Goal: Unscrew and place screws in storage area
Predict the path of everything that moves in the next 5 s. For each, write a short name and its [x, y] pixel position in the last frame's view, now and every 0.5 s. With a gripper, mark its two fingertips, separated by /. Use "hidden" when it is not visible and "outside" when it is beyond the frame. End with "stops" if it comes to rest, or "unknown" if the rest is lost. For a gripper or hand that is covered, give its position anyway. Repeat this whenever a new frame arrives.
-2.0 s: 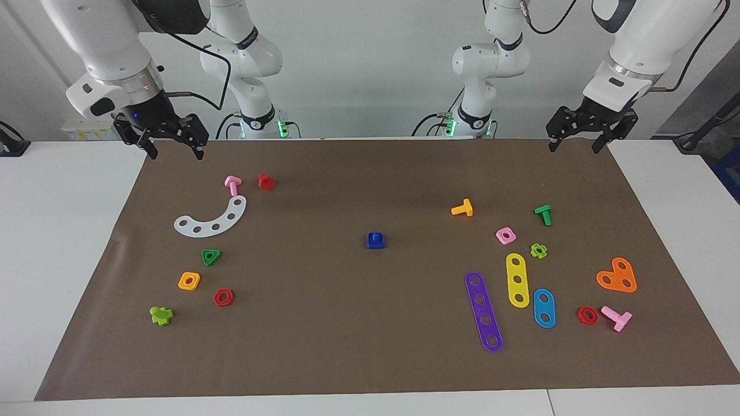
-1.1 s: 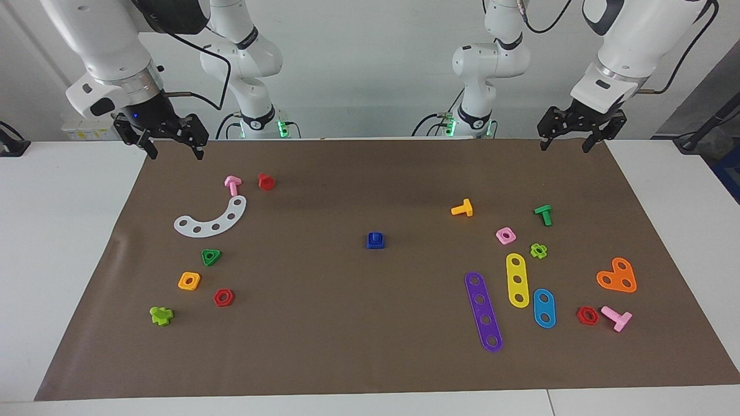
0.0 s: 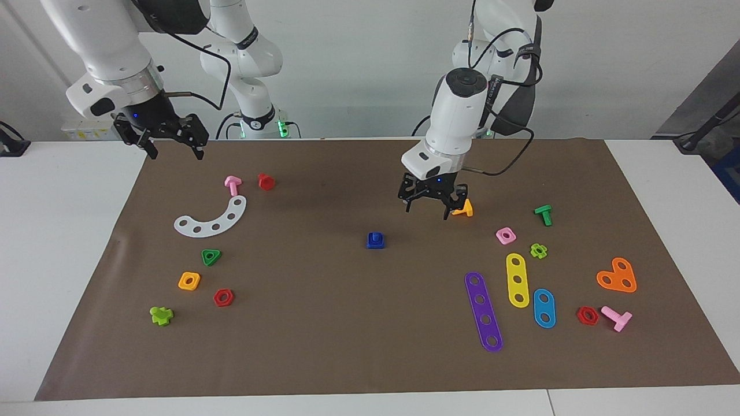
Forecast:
blue square nut: [376, 239] [376, 239] [376, 239] [376, 239] [376, 239] [376, 239] [376, 239] [382, 237] [421, 235] [471, 246] [477, 249]
robot's left gripper: [410, 210]/[445, 216] [401, 223]/[434, 228] [373, 229]/[404, 233] [364, 237]/[394, 240] [362, 238]/[389, 241] [368, 241]/[383, 242] [368, 239]/[383, 241] [375, 227]/[391, 228] [428, 237]/[443, 236] [466, 247]/[481, 246] [472, 250]/[486, 249]
robot's right gripper: [156, 155]/[199, 156] [156, 155]/[199, 156] [156, 155]/[199, 156] [156, 155]/[199, 156] [156, 155]/[199, 156] [156, 155]/[199, 156] [153, 155]/[196, 157] [153, 158]/[196, 159] [150, 166]/[194, 167] [151, 164]/[194, 168] [177, 172]/[220, 174]

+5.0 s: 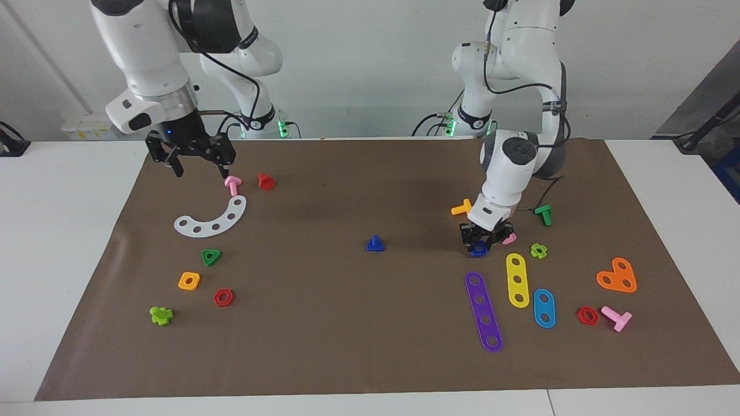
blue triangular-head screw: [375, 244] [375, 244] [375, 244] [375, 244] [375, 244] [375, 244] [353, 247] [289, 254] [249, 258] stops
robot's left gripper: [471, 250]/[486, 249] [469, 240]/[500, 238] [511, 205]/[547, 204] [565, 164]/[606, 164] [574, 150]/[618, 150] [570, 149]/[613, 151] stops
robot's right gripper: [181, 173]/[223, 175] [272, 202]/[310, 203] [347, 220]/[380, 220] [362, 240]/[393, 240] [370, 242]/[381, 242] [372, 242]/[379, 243] [361, 243]/[368, 243] [277, 254]/[284, 254] [240, 257]/[247, 257] [238, 255]/[246, 255] [202, 238]/[237, 239]

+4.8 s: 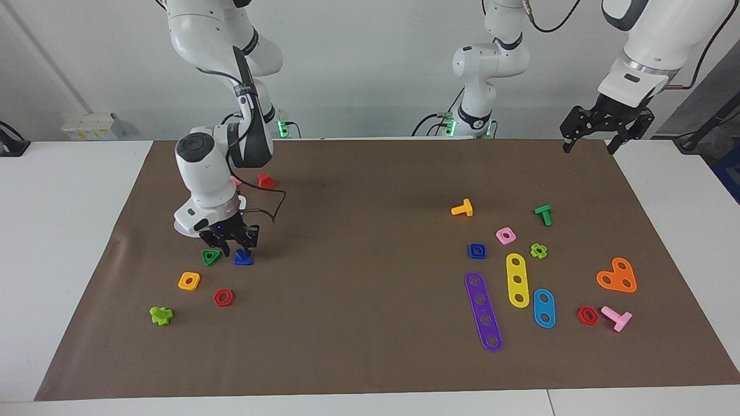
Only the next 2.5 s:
robot's right gripper: [228, 254]/[247, 254] [175, 204]/[216, 206] [146, 158]/[189, 161] [139, 150]/[183, 153] [155, 147]/[198, 148] [155, 148]/[198, 149]

